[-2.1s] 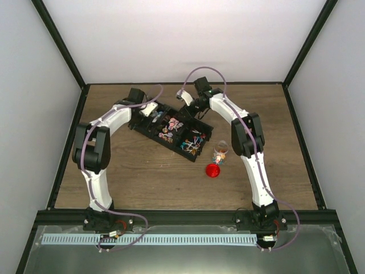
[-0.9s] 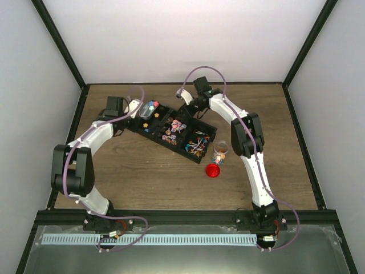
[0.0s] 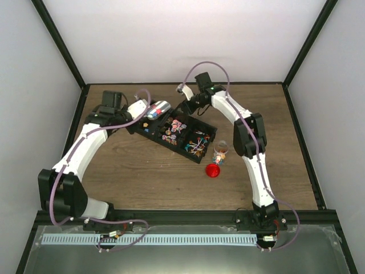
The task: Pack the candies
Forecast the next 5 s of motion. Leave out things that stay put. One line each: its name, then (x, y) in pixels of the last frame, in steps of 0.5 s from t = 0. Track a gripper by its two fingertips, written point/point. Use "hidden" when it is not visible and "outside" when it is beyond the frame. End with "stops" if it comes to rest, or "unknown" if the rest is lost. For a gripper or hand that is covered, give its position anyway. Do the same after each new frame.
metal scoop: (153, 113) (171, 123) (188, 132) (200, 139) (201, 139) (201, 139) (201, 140) (202, 139) (193, 121) (141, 110) (119, 120)
portion of colourful star candies: (155, 112) (174, 123) (193, 134) (207, 142) (209, 143) (213, 144) (218, 150) (220, 153) stops
robot's left gripper: (145, 117)/(146, 119) (171, 131)/(171, 133) (186, 138)/(186, 140) (190, 137)/(190, 139) (191, 138)/(191, 140) (192, 137)/(192, 139) (192, 136)/(191, 138) (193, 135)/(192, 138) (188, 128)/(188, 130) (132, 102)/(134, 103) (112, 128)/(114, 128)
robot's right gripper: (175, 112)/(180, 107) (201, 107)/(209, 101) (218, 121)/(227, 116) (219, 129)/(228, 125) (219, 129)/(228, 125) (219, 128)/(228, 124) (219, 128)/(228, 124) (219, 128)/(228, 124) (219, 126)/(229, 122) (221, 114)/(232, 109) (231, 104)/(246, 98)

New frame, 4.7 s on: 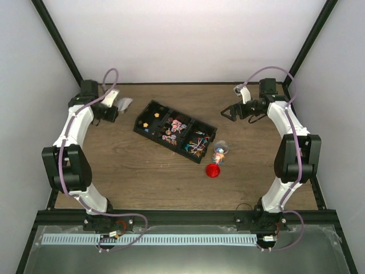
metal scoop: (120, 108) (118, 126) stops
red jar lid: (213, 171) (213, 171) (213, 171) (213, 171) hidden hidden (214, 175) (212, 176) (212, 176) (209, 173) (193, 149)
robot's left gripper: (116, 113)/(118, 114) (113, 131)/(115, 132) (112, 135)/(119, 137) (102, 116)/(121, 122) (105, 99)/(124, 105) (101, 95)/(122, 100) (102, 94)/(123, 99) (103, 94)/(123, 99) (104, 96)/(124, 100) (103, 94)/(123, 98) (105, 89)/(125, 95)
robot's right gripper: (222, 113)/(234, 108) (232, 99)/(247, 92) (226, 105)/(238, 96) (208, 134)/(213, 116) (211, 183)/(208, 168) (211, 184)/(210, 175) (208, 176)/(207, 166) (211, 179)/(210, 171) (213, 185)/(212, 177) (212, 182)/(212, 181) (190, 154)/(190, 154)

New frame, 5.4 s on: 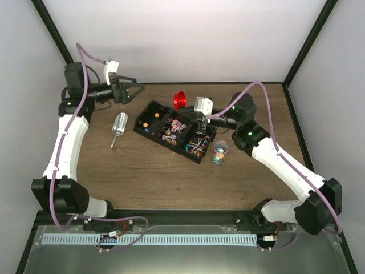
red jar lid: (180, 100) (178, 100) (176, 99) (175, 98) (175, 99) (175, 100) (175, 105) (177, 111) (177, 113) stops
robot's left gripper: (136, 80)/(144, 87) (173, 96)/(167, 104) (179, 96)/(171, 105) (180, 96)/(170, 108) (181, 98)/(173, 106) (180, 97)/(174, 104) (173, 96)/(175, 103) (176, 110)/(181, 118) (176, 113)/(181, 121) stops
robot's right gripper: (178, 110)/(178, 110) (175, 105)/(175, 105) (173, 109)/(173, 109) (173, 109)/(173, 109) (172, 110)/(172, 110) (170, 118)/(175, 101) (204, 115)/(218, 93) (234, 143)/(241, 125) (228, 159)/(230, 141) (223, 159)/(222, 140) (220, 158)/(219, 143)

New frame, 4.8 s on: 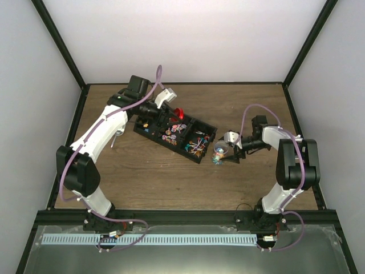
black three-compartment candy tray: (175, 131) (175, 131) (175, 131) (176, 129) (178, 124) (179, 120) stops
portion of colourful star candies: (220, 153) (214, 158) (201, 164) (186, 163) (179, 148) (174, 149) (172, 159) stops
red jar lid: (177, 115) (177, 115) (173, 117) (168, 122) (162, 131) (159, 139) (159, 146) (167, 149) (173, 150) stops
clear candy jar: (220, 153) (214, 159) (201, 166) (187, 165) (179, 150) (174, 150) (172, 160) stops
robot's left gripper: (176, 114)/(181, 122) (176, 114)/(181, 122) (174, 115)/(179, 123) (164, 122)/(169, 133) (158, 132)/(162, 144) (156, 135)/(160, 147) (157, 142)/(159, 155) (167, 146)/(168, 159) (171, 145)/(172, 158) (170, 146)/(170, 159) (171, 147)/(172, 162)
robot's right gripper: (221, 159)/(219, 141) (218, 159)/(215, 146) (205, 176)/(200, 162) (186, 175)/(181, 162) (176, 156)/(174, 143) (176, 153)/(175, 140) (175, 168)/(172, 148) (190, 152)/(191, 134) (193, 151)/(196, 137) (192, 151)/(196, 138) (192, 151)/(195, 140)

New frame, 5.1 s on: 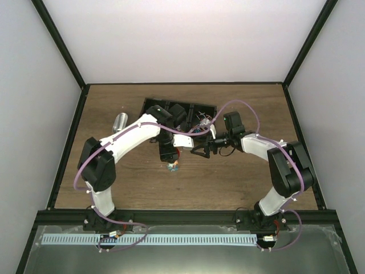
robot's left gripper: (171, 147)/(172, 163) (173, 143)/(175, 163) (171, 139)/(173, 148) (176, 152)/(177, 158) (174, 148)/(175, 153) (168, 150)/(169, 156) (164, 121)/(173, 143) (161, 119)/(174, 139) (160, 131)/(171, 151) (162, 137)/(172, 156) (160, 139)/(171, 156)
robot's right gripper: (191, 151)/(195, 140) (192, 153)/(195, 141) (193, 156)/(196, 145) (193, 156)/(196, 144) (193, 155)/(196, 143) (191, 155)/(195, 144) (189, 156)/(195, 139) (181, 168)/(186, 150) (175, 169)/(182, 152) (171, 167)/(178, 151) (171, 169)/(178, 154)

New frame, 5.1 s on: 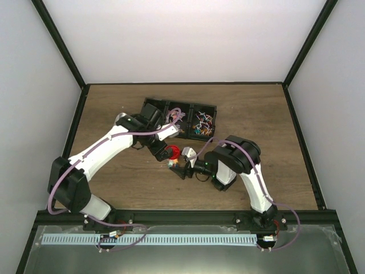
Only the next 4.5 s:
robot's left gripper: (160, 140)/(172, 156) (159, 139)/(171, 155) (161, 141)/(170, 158) (163, 145)/(171, 163) (166, 147)/(173, 162) (168, 150)/(171, 163) (171, 152)/(167, 166) (167, 145)/(168, 167) (169, 150)/(176, 169) (169, 153)/(174, 166)
robot's right gripper: (170, 168)/(177, 153) (168, 164)/(173, 152) (166, 168)/(170, 156) (166, 168)/(170, 156) (166, 168)/(171, 156) (167, 170)/(171, 158) (168, 173)/(171, 160) stops

